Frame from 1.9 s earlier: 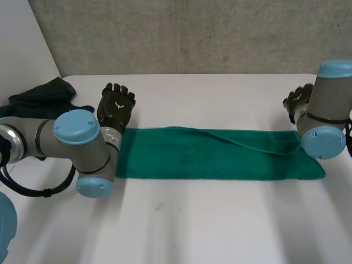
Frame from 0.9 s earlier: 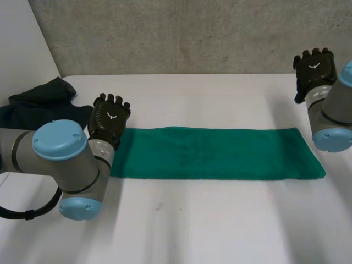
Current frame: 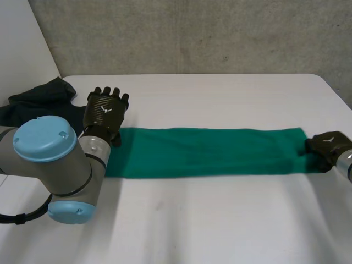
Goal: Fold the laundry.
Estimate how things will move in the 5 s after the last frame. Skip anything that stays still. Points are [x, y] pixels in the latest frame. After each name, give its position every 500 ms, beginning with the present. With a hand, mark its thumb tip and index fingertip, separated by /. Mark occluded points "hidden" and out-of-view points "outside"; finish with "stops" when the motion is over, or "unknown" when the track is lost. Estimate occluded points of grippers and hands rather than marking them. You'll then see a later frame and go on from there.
green towel: [206, 152] [216, 155] [216, 155] [225, 155] [254, 157] [222, 154] [208, 160] [194, 166] [186, 170] stops
left robot hand: [117, 145]/[126, 95] [115, 144]/[124, 94] [116, 146]/[125, 95] [118, 148]/[128, 97] [117, 147]/[127, 96] [115, 143]/[124, 91] [123, 144]/[132, 90] [131, 145]/[140, 90] [142, 156]/[151, 103] [159, 184]/[166, 135] [169, 169]/[186, 115]
right robot hand: [320, 169]/[307, 147] [316, 123]/[299, 95] [320, 173]/[304, 140] [322, 168]/[311, 147] outside [221, 129]/[199, 110] [200, 156]/[176, 133] [178, 184]/[153, 156] [176, 198]/[153, 165] [203, 191]/[188, 153] [221, 188]/[212, 144]

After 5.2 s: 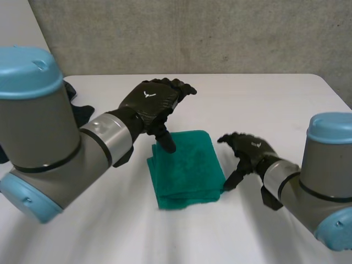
green towel: [186, 170] [184, 169] [194, 165] [207, 160] [214, 152] [262, 122] [333, 115] [335, 118] stops
black shorts: [40, 119] [40, 119] [40, 119] [40, 119] [40, 119] [40, 119] [40, 119] [40, 119] [42, 120] [45, 120] [82, 139]
left robot hand: [172, 151]/[195, 92] [171, 153]/[195, 94] [171, 153]/[194, 95] [172, 155]/[194, 96] [172, 156]/[194, 98] [172, 158]/[194, 101] [173, 162]/[195, 106] [165, 155]/[185, 102] [121, 132]/[133, 95] [77, 108]/[81, 88] [84, 139]/[89, 113]
right robot hand: [226, 189]/[219, 141] [201, 202]/[193, 162] [216, 175]/[210, 151] [234, 170]/[224, 139] [244, 164]/[235, 133] [272, 118]/[264, 101] outside outside outside [243, 170]/[217, 125] [244, 180]/[218, 134]

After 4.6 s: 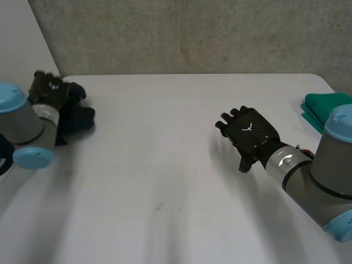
black shorts: [45, 120] [92, 144] [139, 168] [170, 180] [179, 173] [188, 166] [187, 166] [183, 168] [180, 165] [176, 157] [164, 148]
left robot hand: [68, 103]/[70, 87] [89, 148]/[94, 119] [109, 193]/[118, 152] [123, 206]/[134, 163] [128, 172]/[138, 141] [133, 139]/[142, 120] [158, 158]/[169, 131] [189, 191]/[203, 151] [209, 183]/[220, 150] [197, 143]/[200, 123] [109, 109]/[114, 63]
right robot hand: [243, 170]/[217, 125] [244, 182]/[218, 136] [246, 195]/[220, 147] [246, 187]/[223, 143] [246, 148]/[229, 116] [245, 109]/[235, 89] [257, 132]/[241, 104] [271, 170]/[246, 130] [278, 187]/[251, 142] [279, 191]/[253, 146] [269, 191]/[245, 148]

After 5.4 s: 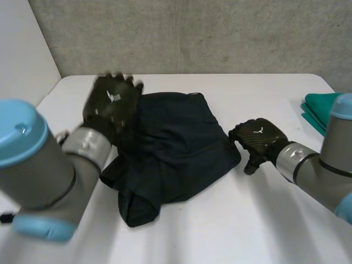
black shorts: [164, 150] [157, 142] [149, 131] [142, 125] [137, 117] [139, 125] [167, 163] [168, 156] [168, 150] [169, 144] [170, 140]
left robot hand: [129, 144]/[140, 84] [137, 196]/[147, 154] [129, 181]/[137, 148] [121, 160]/[128, 133] [117, 126]/[125, 100] [113, 111]/[120, 89] [120, 137]/[127, 112] [121, 135]/[128, 110] [122, 132]/[129, 108] [123, 133]/[130, 109] [126, 145]/[133, 120]
right robot hand: [247, 172]/[231, 139] [229, 181]/[212, 150] [214, 165]/[199, 136] [202, 148]/[191, 121] [191, 138]/[182, 112] [213, 123]/[197, 101] [260, 143]/[231, 116] [258, 144]/[232, 116] [257, 144]/[233, 116] [254, 146]/[234, 118] [248, 151]/[230, 126]

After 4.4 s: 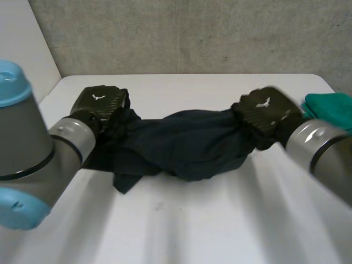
black shorts: [169, 145] [170, 141] [171, 137] [173, 134] [178, 136] [176, 133] [174, 131] [177, 128] [182, 126] [180, 79] [175, 119]
left robot hand: [122, 130]/[129, 107] [125, 142]/[133, 118] [129, 154]/[136, 129] [131, 170]/[139, 144] [131, 199]/[143, 169] [126, 188]/[139, 159] [126, 171]/[136, 147] [125, 138]/[133, 117] [122, 96]/[131, 77] [105, 51]/[112, 34] [109, 143]/[121, 119]
right robot hand: [256, 145]/[234, 116] [249, 150]/[231, 125] [242, 155]/[228, 133] [240, 162]/[227, 139] [256, 173]/[238, 132] [244, 174]/[232, 139] [236, 160]/[229, 132] [238, 130]/[231, 108] [244, 98]/[235, 80] [254, 47]/[243, 28] [242, 120]/[229, 98]

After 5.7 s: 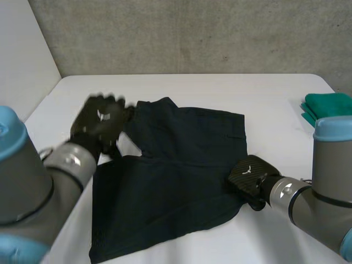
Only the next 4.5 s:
black shorts: [167, 179] [167, 179] [167, 179] [165, 179] [165, 178] [166, 176] [167, 175] [194, 191] [201, 195] [207, 172]
left robot hand: [118, 158]/[132, 109] [136, 135]/[151, 107] [134, 138]/[145, 119] [113, 149]/[122, 127] [107, 192]/[118, 154] [108, 249]/[123, 206] [105, 225]/[118, 194] [119, 225]/[138, 189] [129, 252]/[142, 221] [141, 181]/[150, 157]
right robot hand: [249, 203]/[228, 183] [248, 212]/[227, 190] [248, 214]/[226, 192] [246, 216]/[225, 194] [245, 207]/[225, 183] [244, 192]/[226, 165] [254, 195]/[236, 169] [268, 203]/[249, 180] [270, 204]/[251, 181] [268, 163]/[252, 142]

